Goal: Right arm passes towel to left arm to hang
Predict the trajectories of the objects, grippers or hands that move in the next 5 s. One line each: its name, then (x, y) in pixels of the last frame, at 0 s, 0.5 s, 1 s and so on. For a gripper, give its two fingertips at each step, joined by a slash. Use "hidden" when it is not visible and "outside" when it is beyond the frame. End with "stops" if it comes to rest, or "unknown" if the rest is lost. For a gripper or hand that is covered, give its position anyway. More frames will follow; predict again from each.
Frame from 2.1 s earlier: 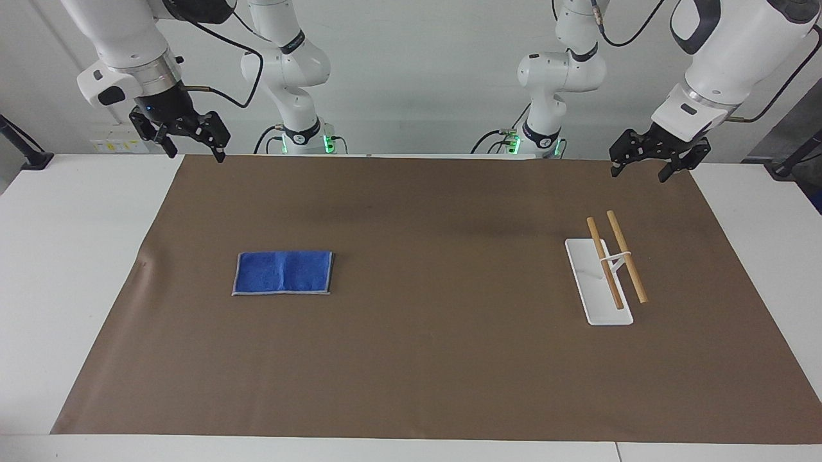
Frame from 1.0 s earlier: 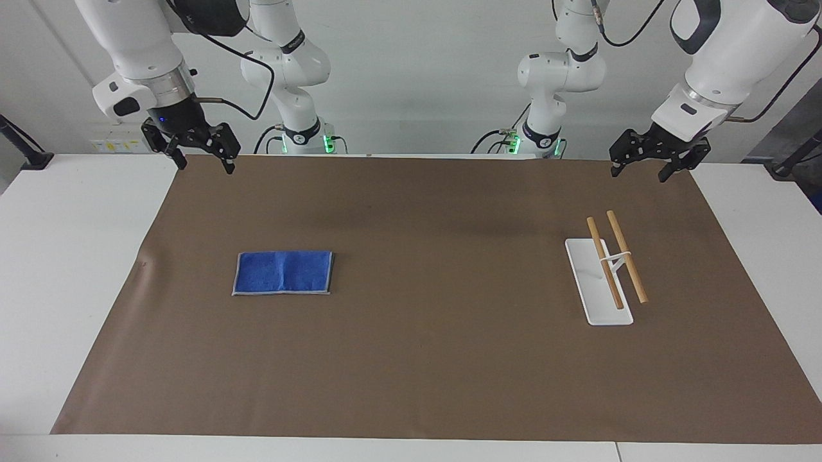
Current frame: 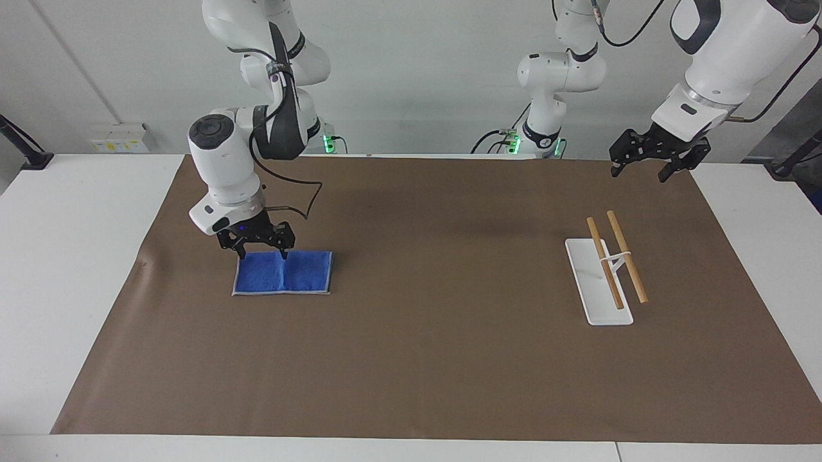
blue towel: (283, 272) (283, 272) (283, 272) (283, 272) (284, 274) (293, 275) (342, 247) (384, 231) (419, 225) (445, 220) (452, 218)
robot's left gripper: (616, 173)/(660, 178) (616, 173)/(660, 178) (616, 173)/(660, 178) (614, 169)/(658, 173) (617, 172)/(661, 176) (613, 174)/(656, 178) (605, 188)/(638, 185) (568, 204)/(587, 193) (535, 207)/(546, 192) (503, 215)/(507, 198) (494, 216)/(490, 202)
robot's right gripper: (241, 250)/(281, 250) (257, 264)/(293, 264) (264, 272)/(298, 270) (268, 274)/(300, 273) (278, 275)/(292, 275) (288, 268)/(289, 268) (321, 245)/(323, 245) (375, 222)/(377, 222) (418, 218)/(419, 218) (438, 215)/(438, 215) (439, 212)/(440, 212)

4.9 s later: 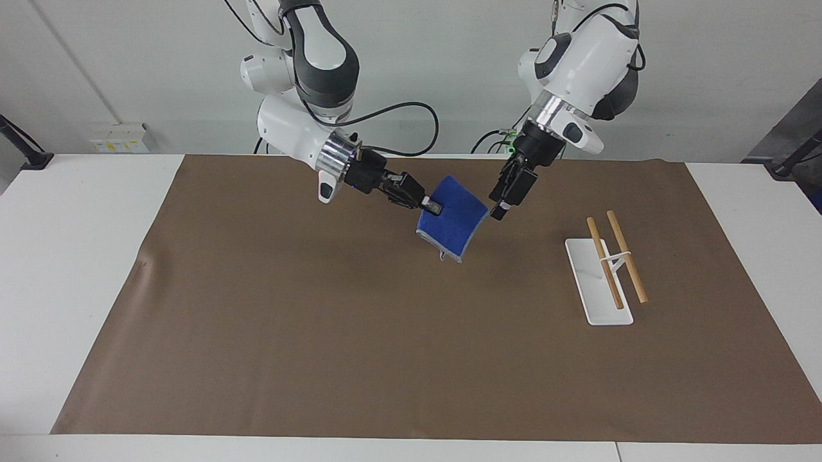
blue towel: (452, 218) (451, 219) (448, 217) (451, 217) (456, 230) (496, 242) (549, 260) (584, 249) (612, 249) (618, 250) (626, 252)
robot's left gripper: (496, 217)/(493, 201) (477, 211)/(474, 198) (473, 230)/(468, 220) (470, 227)/(470, 226) (481, 230)/(481, 230) (536, 249)/(536, 249) (569, 259)/(569, 259) (598, 246)/(597, 246) (634, 248)/(633, 248) (665, 248)/(664, 248) (670, 251)/(669, 251)
robot's right gripper: (440, 211)/(441, 211) (438, 213)/(439, 213) (438, 211)/(439, 211) (438, 208)/(439, 207) (426, 216)/(431, 211) (386, 232)/(409, 219) (307, 248)/(345, 242) (248, 218)/(291, 219) (190, 178)/(234, 184) (167, 153)/(210, 162) (173, 152)/(216, 160)

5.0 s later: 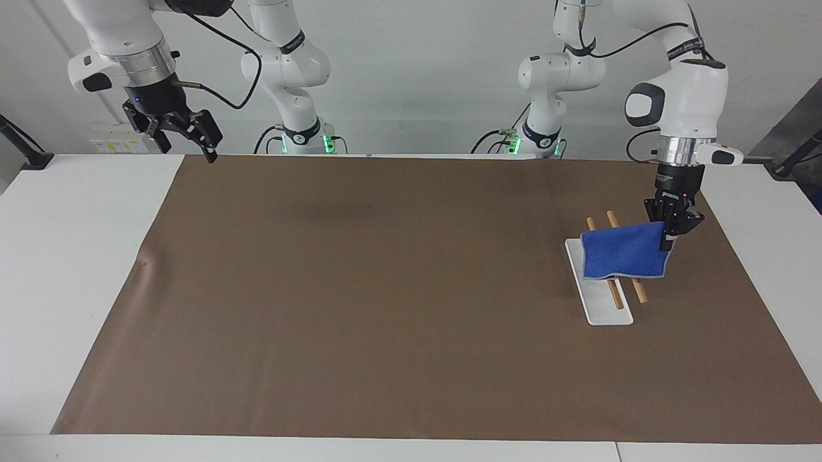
blue towel: (625, 252) (629, 253) (630, 256) (625, 258) (615, 261) stops
robot's left gripper: (669, 251)/(668, 250) (681, 253)/(680, 252) (680, 252)/(679, 251) (697, 252)/(669, 241) (706, 239)/(668, 219) (640, 240)/(632, 215) (587, 220)/(618, 207) (620, 183)/(665, 181) (644, 161)/(692, 162) (636, 157)/(684, 161) (634, 163)/(681, 167)
robot's right gripper: (171, 151)/(214, 160) (180, 162)/(222, 169) (187, 165)/(229, 171) stops

